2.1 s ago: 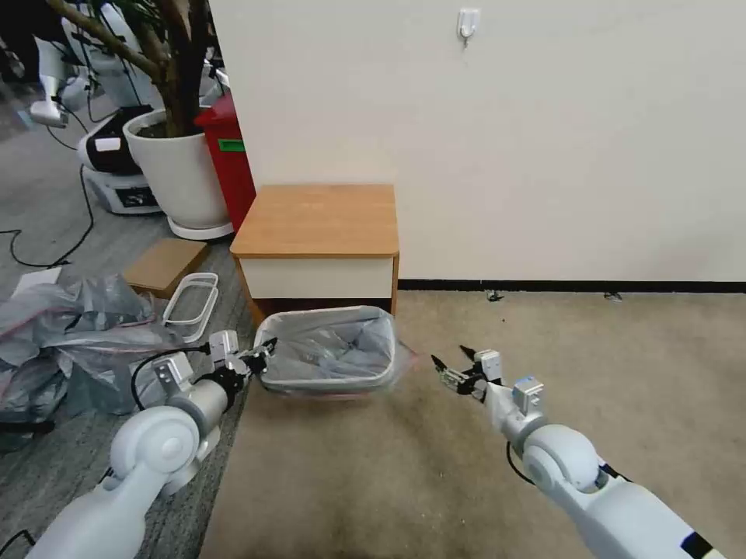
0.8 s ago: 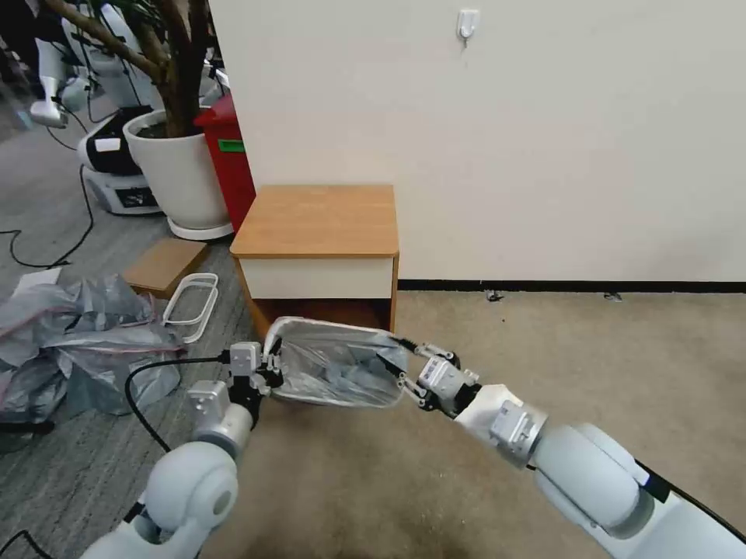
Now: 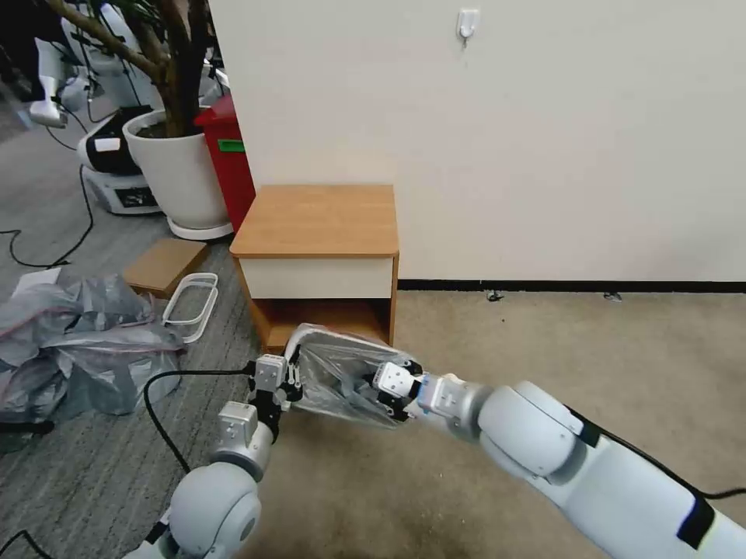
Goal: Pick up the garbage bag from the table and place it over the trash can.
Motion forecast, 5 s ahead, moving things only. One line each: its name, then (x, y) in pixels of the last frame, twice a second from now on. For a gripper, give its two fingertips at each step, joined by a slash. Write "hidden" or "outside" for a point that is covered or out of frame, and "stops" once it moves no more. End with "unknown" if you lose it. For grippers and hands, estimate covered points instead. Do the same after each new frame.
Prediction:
trash can lined with gray bag: (349, 375) (353, 377) (357, 380) (361, 382) (366, 383) (372, 387) (378, 390) (381, 390) (381, 389) (380, 387) (377, 384)
gray garbage bag: (350, 375) (354, 376) (358, 380) (362, 382) (366, 383) (372, 387) (378, 389) (381, 390) (381, 389) (380, 387) (377, 383)
robot's left gripper: (296, 346)/(298, 346) (301, 347)/(303, 347) (305, 350)/(307, 350) (309, 352)/(311, 352) (313, 354)/(315, 355) (318, 356)/(320, 357) (325, 357)/(327, 358) (327, 359)/(329, 359) (327, 357)/(329, 358) (325, 355)/(327, 356) (322, 352)/(323, 352)

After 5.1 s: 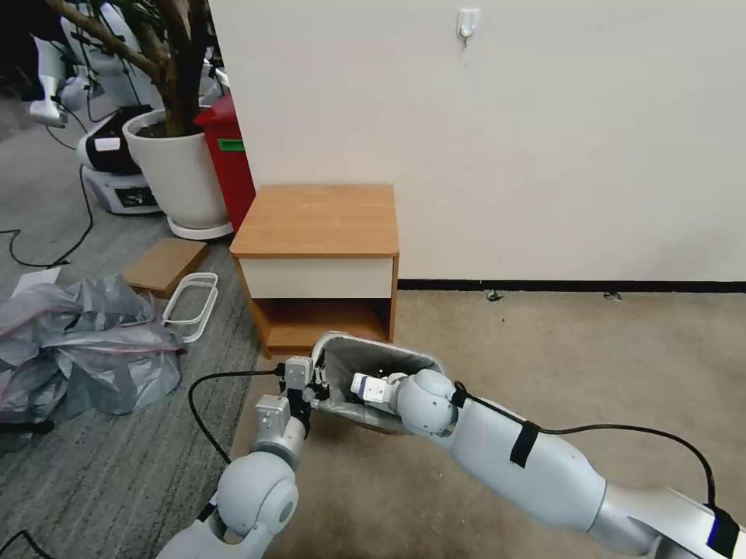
trash can lined with gray bag: (377, 383) (374, 382) (378, 382) (381, 385) (371, 410) (367, 420) stops
gray garbage bag: (377, 382) (374, 382) (379, 382) (382, 384) (372, 406) (369, 414) stops
robot's left gripper: (321, 352)/(323, 353) (320, 355)/(322, 355) (319, 358)/(321, 358) (322, 370)/(324, 370) (310, 393)/(312, 392) (311, 407)/(313, 407) (301, 412)/(325, 403) (288, 402)/(331, 388) (254, 338)/(304, 341) (174, 351)/(237, 347) (197, 365)/(255, 362)
robot's right gripper: (367, 387)/(367, 387) (367, 382)/(367, 383) (375, 363)/(375, 363) (494, 269)/(494, 269) (599, 293)/(588, 294) (585, 312)/(569, 312) (583, 314)/(567, 314) (589, 314)/(561, 315) (605, 312)/(554, 313) (593, 329)/(523, 334) (569, 354)/(508, 360)

